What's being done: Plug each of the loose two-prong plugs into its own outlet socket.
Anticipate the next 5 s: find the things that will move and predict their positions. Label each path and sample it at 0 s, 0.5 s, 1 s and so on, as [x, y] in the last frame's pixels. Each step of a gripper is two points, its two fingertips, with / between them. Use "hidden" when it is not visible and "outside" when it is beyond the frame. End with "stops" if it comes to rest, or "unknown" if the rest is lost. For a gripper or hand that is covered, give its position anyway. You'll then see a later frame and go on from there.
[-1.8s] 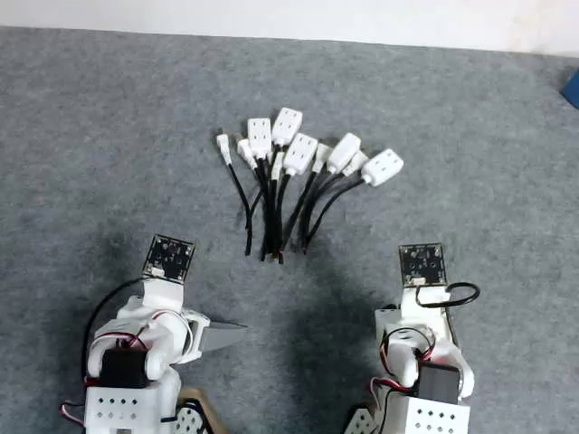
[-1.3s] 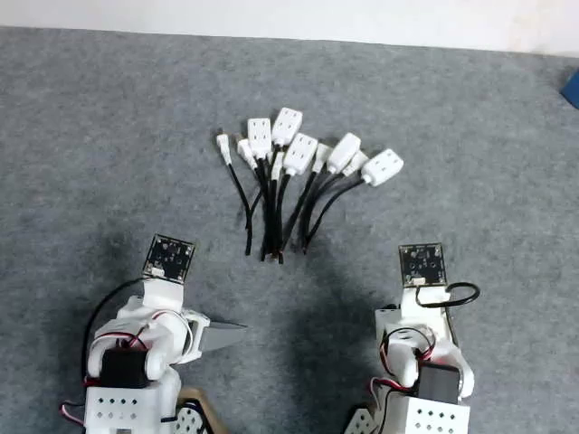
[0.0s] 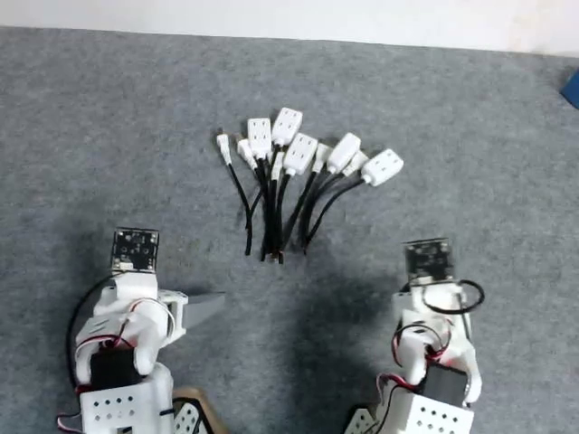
left gripper: [145, 303]/[225, 293] [166, 264]/[245, 268] [188, 225]/[266, 242] [210, 185]/[286, 217] [291, 152]/[359, 184] [306, 170]/[368, 210] [320, 187]/[378, 235] [325, 192]/[383, 250] [326, 187]/[385, 235] [323, 173]/[371, 203] [318, 156]/[345, 172]
right gripper: [420, 291]/[401, 289] [413, 268]/[388, 267] [405, 245]/[375, 245] [398, 222]/[362, 222] [407, 231]/[366, 226] [418, 232]/[375, 218] [428, 234]/[383, 213] [429, 235]/[384, 217] [430, 235]/[387, 214] [439, 239]/[401, 218] [452, 246]/[422, 230]

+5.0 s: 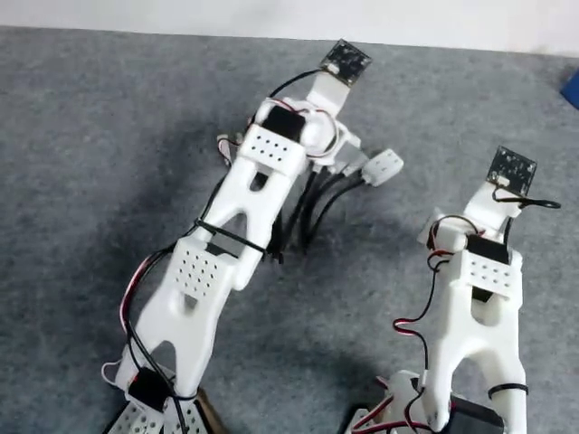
white outlet socket with black cord: [332, 172] [332, 173] [332, 173] [327, 160] hidden hidden [270, 288] [269, 291] [268, 292] [272, 300] [282, 324]
white two-prong plug with black cord: [274, 195] hidden hidden hidden [274, 195] [274, 195] [274, 194] [274, 187] stops
left gripper: [318, 156]/[345, 172] [324, 156]/[348, 170] [329, 155]/[350, 168] [330, 152]/[348, 165] [331, 213]/[344, 229] [316, 261]/[324, 279] [287, 275]/[294, 295] [266, 273]/[276, 296] [264, 260]/[278, 277] [269, 261]/[282, 272] [274, 295]/[284, 307]
right gripper: [452, 246]/[422, 230] [452, 246]/[422, 230] [452, 246]/[422, 230] [451, 246]/[420, 230] [446, 245]/[415, 230] [442, 246]/[413, 233] [438, 251]/[411, 238] stops

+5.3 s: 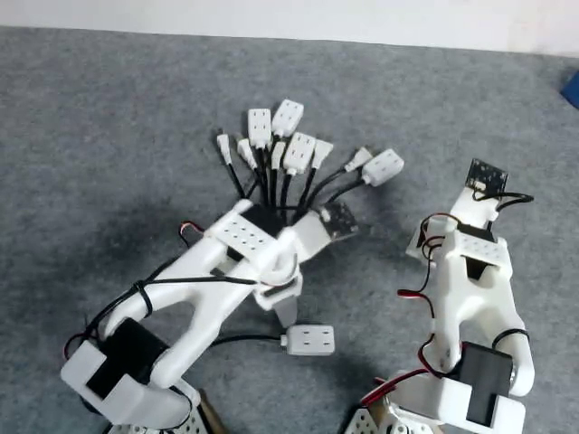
white two-prong plug with black cord: [338, 178] [338, 178] [338, 178] [338, 178] [341, 182] [344, 187] [345, 189] [345, 189] [343, 184] [333, 185] [357, 288]
white outlet socket with black cord: [367, 180] [367, 180] [367, 180] [367, 180] [372, 184] [378, 190] [380, 192] stops
left gripper: [281, 315]/[289, 327] [297, 233]/[311, 242] [255, 192]/[293, 199] [239, 179]/[287, 178] [237, 178]/[287, 175] [237, 178]/[287, 175] [237, 178]/[287, 175] [237, 178]/[287, 175] [237, 178]/[287, 175] [235, 177]/[285, 176] [225, 180]/[276, 188]
right gripper: [436, 253]/[411, 241] [436, 253]/[411, 241] [404, 185]/[379, 176] [379, 165]/[355, 150] [375, 168]/[352, 152] [376, 174]/[353, 158] [374, 178]/[353, 163] [373, 179]/[357, 166] [369, 165]/[358, 157] [354, 139]/[342, 138] [350, 246]/[339, 252]

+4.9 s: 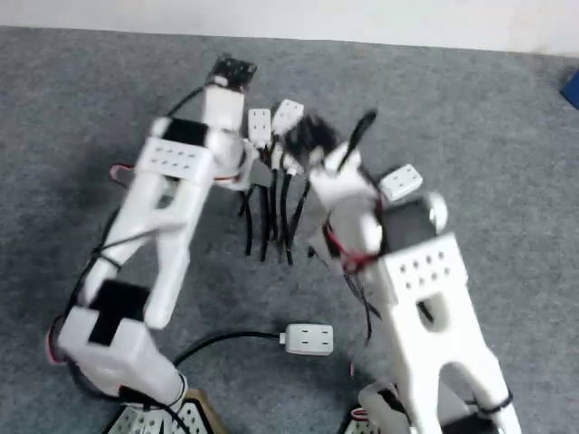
left gripper: [226, 174]/[275, 181] [220, 206]/[281, 216] [214, 238]/[286, 250] [210, 258]/[292, 271] [202, 254]/[284, 259] [180, 245]/[262, 240] [161, 241]/[242, 229] [141, 238]/[222, 218] stops
right gripper: [351, 242]/[340, 248] [345, 263]/[335, 270] [340, 284]/[330, 292] [339, 296]/[330, 305] [332, 277]/[323, 286] [321, 261]/[311, 268] [322, 284]/[313, 292] [324, 307]/[314, 315] [323, 320]/[314, 328] [315, 326]/[307, 335] [312, 331]/[304, 340]

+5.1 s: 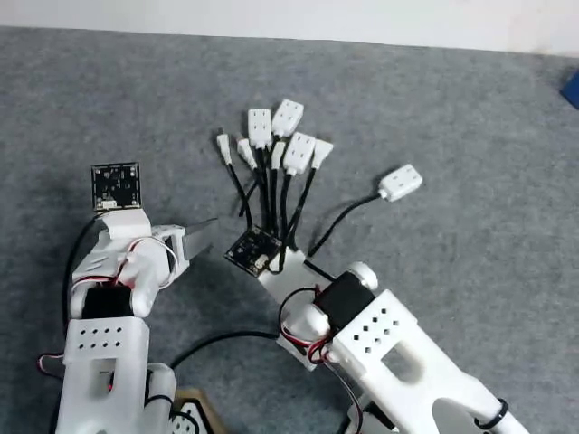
white two-prong plug with black cord: hidden hidden hidden [340, 344] hidden hidden [338, 329] [338, 329] [338, 329] [338, 328] [336, 313]
left gripper: [138, 238]/[218, 218] [138, 238]/[218, 218] [138, 238]/[218, 218] [138, 238]/[218, 218] [145, 243]/[223, 229] [180, 270]/[246, 284] [215, 297]/[269, 340] [249, 321]/[282, 385] [274, 301]/[296, 378] [289, 307]/[298, 373] [296, 313]/[295, 368]
right gripper: [312, 332]/[304, 341] [312, 332]/[304, 341] [315, 331]/[306, 340] [314, 331]/[302, 342] [323, 317]/[301, 332] [380, 264]/[351, 270] [436, 211]/[402, 208] [440, 258]/[409, 247] [447, 273]/[420, 261] [444, 279]/[418, 268] [440, 282]/[414, 272]

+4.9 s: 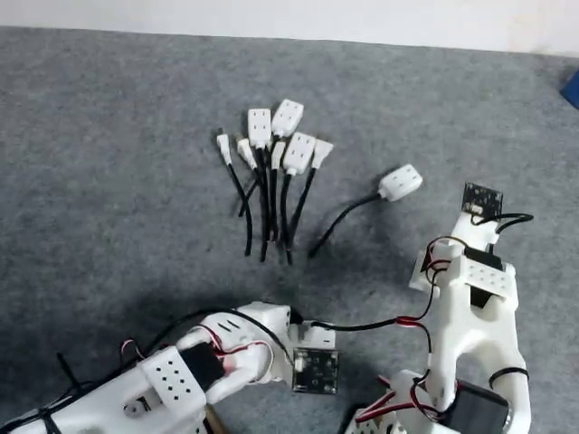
white outlet socket with black cord: [289, 340] [299, 310] [298, 295] [298, 295] hidden hidden hidden hidden hidden hidden hidden
white two-prong plug with black cord: [338, 327] [326, 257] [318, 230] [318, 230] [317, 226] [286, 193] [143, 108] hidden hidden hidden hidden
white outlet socket with black cord: [295, 171] [295, 171] [295, 171] [295, 171] [295, 171] [293, 169] [281, 162] stops
white two-prong plug with black cord: [309, 181] [309, 181] [309, 181] [309, 181] [309, 181] [308, 180] [300, 177] stops
white two-prong plug with black cord: [274, 184] [274, 184] [274, 184] [274, 184] [274, 184] [272, 182] [262, 177] stops
left gripper: [299, 316]/[297, 371] [284, 298]/[288, 357] [226, 233]/[253, 285] [302, 289]/[299, 338] [322, 272]/[318, 313] [288, 256]/[288, 280] [169, 160]/[175, 181] outside outside [5, 192]/[25, 203] outside

